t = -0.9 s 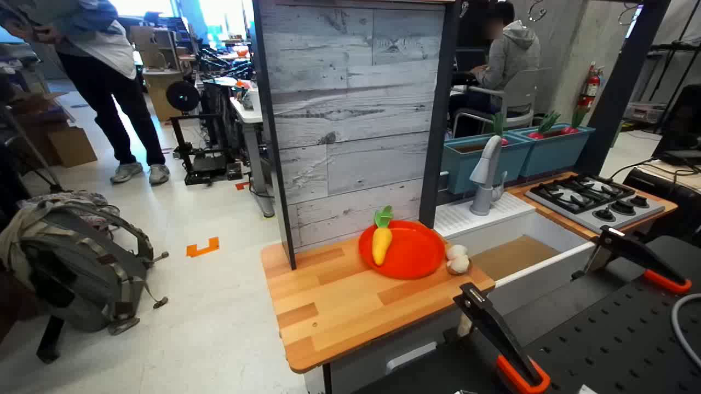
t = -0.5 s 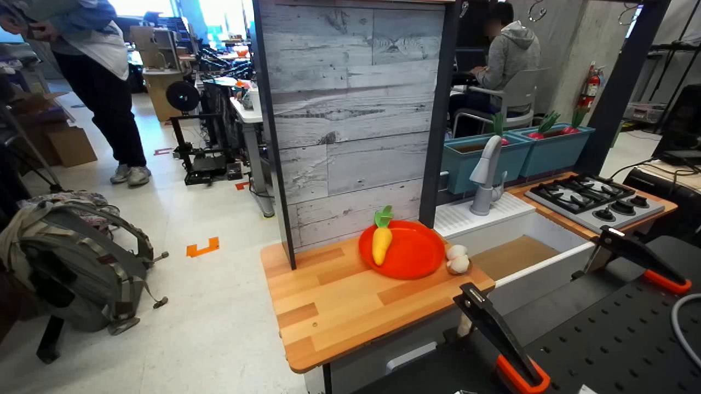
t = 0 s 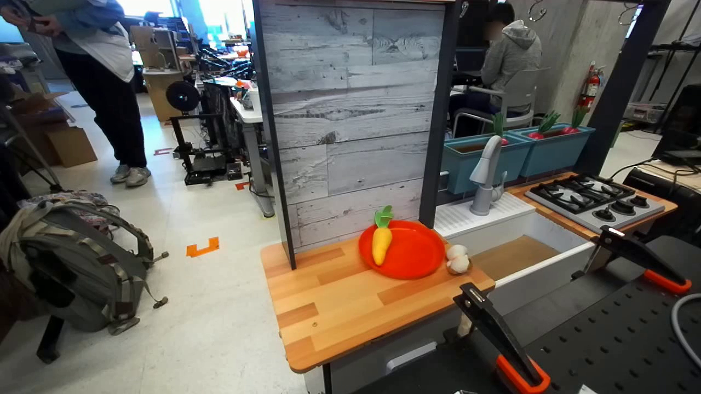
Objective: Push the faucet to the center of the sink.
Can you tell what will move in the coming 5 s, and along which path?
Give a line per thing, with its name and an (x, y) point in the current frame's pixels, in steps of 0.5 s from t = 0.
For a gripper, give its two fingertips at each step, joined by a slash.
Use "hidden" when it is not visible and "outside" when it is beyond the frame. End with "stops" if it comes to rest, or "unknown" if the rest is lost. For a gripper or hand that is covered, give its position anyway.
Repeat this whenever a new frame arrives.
grey toy faucet: (486, 175) (486, 175) (486, 175) (486, 175) (486, 175) (486, 175) (487, 176) (490, 176) (494, 176) (498, 175) (501, 174)
gripper: outside (670, 41)/(605, 33) (573, 79)/(519, 67) (541, 116)/(493, 107) (533, 144)/(489, 136) (525, 160)/(483, 152) (511, 165)/(483, 160) (503, 165)/(492, 163) (519, 164)/(508, 164) (527, 163)/(518, 164) (538, 161)/(523, 164)

